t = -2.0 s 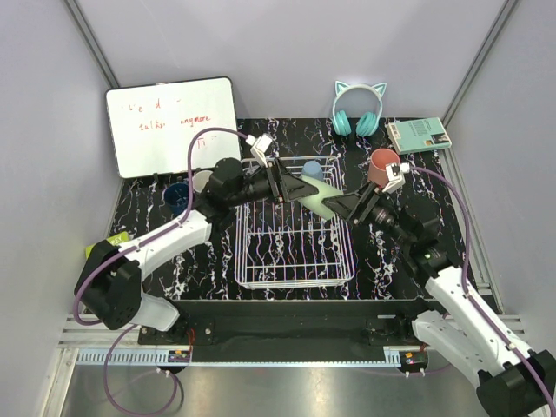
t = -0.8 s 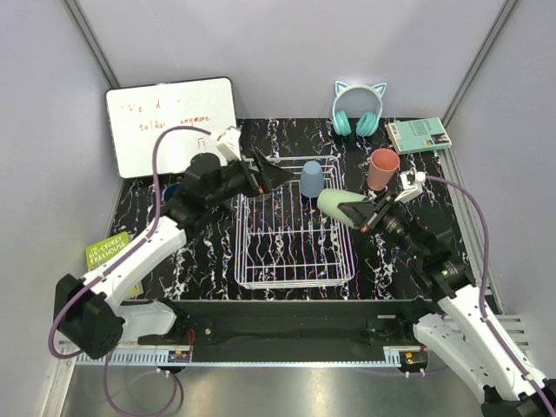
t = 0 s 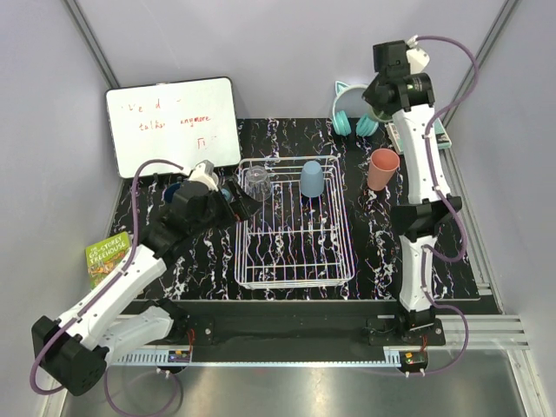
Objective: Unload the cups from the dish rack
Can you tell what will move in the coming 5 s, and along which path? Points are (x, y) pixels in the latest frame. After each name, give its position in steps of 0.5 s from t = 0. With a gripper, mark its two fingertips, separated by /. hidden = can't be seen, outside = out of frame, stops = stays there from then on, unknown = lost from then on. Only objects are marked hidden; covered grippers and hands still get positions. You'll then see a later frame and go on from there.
light green cup: (381, 109) (387, 156) (394, 160) (395, 155) (393, 152) (386, 157) (383, 166) (383, 166) hidden (383, 166) (383, 166)
robot's left gripper: (236, 213)/(260, 204) (235, 220)/(260, 211) (236, 222)/(261, 213) (238, 224)/(263, 215) (239, 224)/(264, 215) (240, 225)/(265, 216) (241, 225)/(266, 217) (262, 185)/(289, 181) (284, 175)/(311, 177) (300, 171)/(326, 175) (303, 173)/(321, 176)
robot's right gripper: (373, 100)/(373, 100) (379, 148)/(379, 148) (387, 152)/(387, 152) (387, 145)/(387, 145) (385, 143)/(385, 143) (378, 146)/(380, 148) (369, 145)/(375, 149) (344, 141)/(367, 154) (343, 171)/(365, 181) (338, 194)/(359, 202) (338, 196)/(358, 204)

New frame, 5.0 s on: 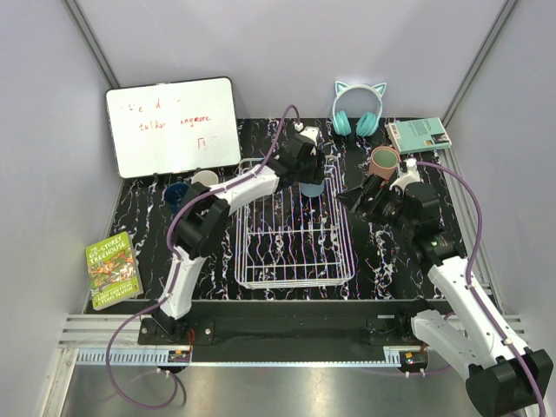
light blue cup: (312, 179) (308, 181) (307, 178) (317, 191) (314, 193) (318, 199) (340, 187) (373, 130) (388, 133) (387, 152) (387, 157)
robot's left gripper: (303, 173)/(320, 176) (295, 178)/(314, 180) (298, 173)/(313, 173) (312, 185)/(319, 184) (309, 191)/(316, 189) (308, 195)/(318, 194) (264, 188)/(285, 178) (235, 207)/(259, 194) (230, 219)/(254, 205) (230, 224)/(255, 210) (230, 225)/(255, 211)
robot's right gripper: (338, 196)/(358, 204) (339, 195)/(358, 204) (336, 196)/(350, 201) (332, 199)/(338, 201) (320, 198)/(322, 198) (322, 204)/(322, 204) (342, 195)/(342, 195) (370, 120)/(370, 120) (380, 123)/(380, 123) (378, 143)/(378, 143) (379, 148)/(379, 148)

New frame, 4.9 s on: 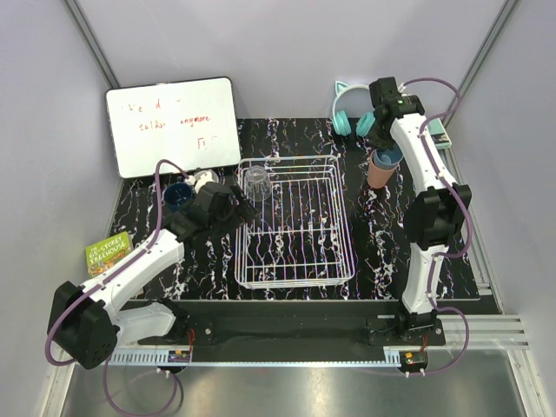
clear glass cup: (257, 183) (257, 183) (257, 183) (257, 183) (257, 183) (257, 183) (256, 183) (259, 185) (285, 180) (297, 195) (307, 207)
robot's left gripper: (230, 225)/(255, 211) (230, 226)/(256, 212) (229, 224)/(256, 212) (238, 173)/(268, 168) (243, 176)/(271, 172) (247, 175)/(274, 172) (246, 175)/(266, 173) (249, 174)/(270, 172) (276, 166)/(291, 164) (291, 180)/(300, 178) (305, 191)/(315, 192)
robot's right gripper: (379, 149)/(379, 149) (379, 135)/(384, 138) (368, 137)/(380, 145) (334, 163)/(354, 171) (335, 183)/(353, 189) (331, 190)/(349, 196) (330, 193)/(347, 199) (333, 192)/(350, 198) (331, 200)/(343, 205) (323, 207)/(333, 210) (306, 211)/(316, 213)

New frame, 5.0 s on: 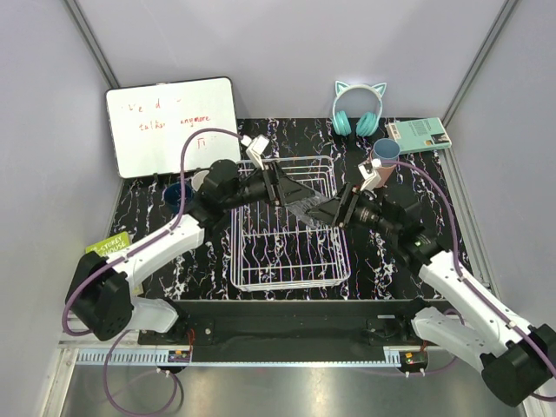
clear glass cup: (307, 208) (308, 202) (323, 210) (364, 200) (389, 203) (382, 201) (376, 218) (375, 221) (370, 217) (369, 216) hidden
robot's left gripper: (305, 191)/(315, 192) (308, 187)/(316, 186) (294, 184)/(313, 185) (249, 187)/(273, 177) (237, 210)/(263, 200) (237, 216)/(264, 207) (241, 222)/(267, 213) (242, 224)/(269, 216) (243, 227)/(271, 221) (236, 226)/(265, 222) (232, 233)/(264, 235)
robot's right gripper: (306, 211)/(316, 213) (303, 207)/(304, 207) (316, 214)/(318, 215) (356, 201)/(359, 202) (379, 201)/(382, 202) (368, 199)/(370, 200) (363, 216)/(366, 217) (363, 219)/(365, 221) (362, 206)/(370, 211) (351, 197)/(370, 207) (317, 215)/(344, 215)

